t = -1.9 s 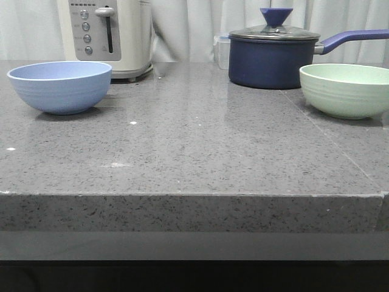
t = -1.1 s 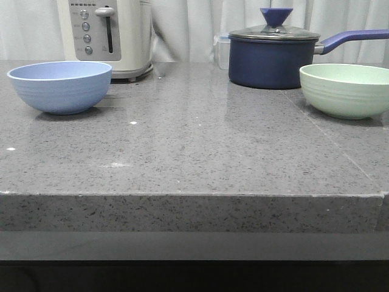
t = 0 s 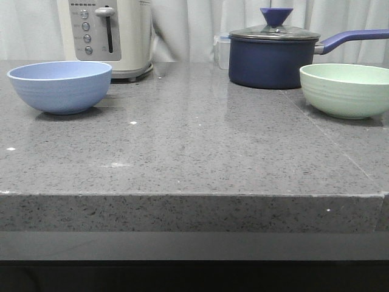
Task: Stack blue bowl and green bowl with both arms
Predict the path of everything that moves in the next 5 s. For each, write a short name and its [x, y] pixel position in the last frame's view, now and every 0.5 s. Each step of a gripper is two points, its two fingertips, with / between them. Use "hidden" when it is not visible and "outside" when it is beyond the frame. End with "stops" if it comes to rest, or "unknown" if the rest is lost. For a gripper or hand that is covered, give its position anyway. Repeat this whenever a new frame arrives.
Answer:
green bowl: [351, 91] [351, 91] [351, 91] [351, 91] [350, 91] [350, 90] [350, 87] [309, 73] [237, 75] [204, 91] [205, 92]
robot's right gripper: outside outside outside outside outside [383, 75]/outside outside [376, 44]/[379, 45] [256, 53]/[258, 53] [237, 68]/[240, 68] [228, 66]/[248, 68]

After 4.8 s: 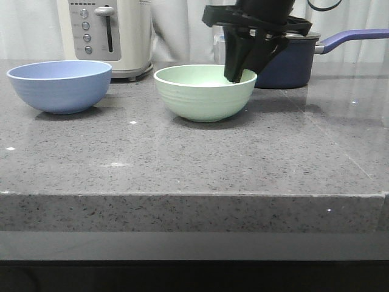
blue bowl: [60, 87] [60, 87] [60, 87] [60, 87] [60, 87] [60, 87] [60, 87] [60, 87] [60, 87] [78, 69] [110, 39]
robot's left gripper: outside outside outside outside outside outside outside outside outside/[19, 49] [14, 79]/[31, 76] [21, 77]/[24, 76]
robot's right gripper: [229, 67]/[247, 68] [228, 55]/[249, 57] [248, 15]/[270, 18] [297, 62]/[297, 62] [262, 75]/[262, 75] [262, 79]/[262, 79] stops

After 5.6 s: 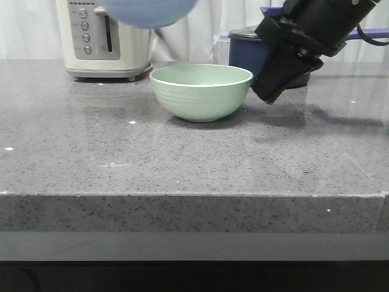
blue bowl: [147, 2] [193, 43] [200, 60] [201, 67] stops
robot's left gripper: outside [161, 28]/[163, 28] [163, 47]/[165, 47] [160, 46]/[170, 44] [153, 38]/[174, 34] outside outside outside outside outside outside
robot's right gripper: [262, 80]/[262, 80] [261, 79]/[261, 79] [261, 80]/[261, 80] [261, 80]/[261, 80] [261, 80]/[261, 80] [261, 80]/[261, 80] [261, 80]/[261, 80] [285, 77]/[285, 77] outside outside outside

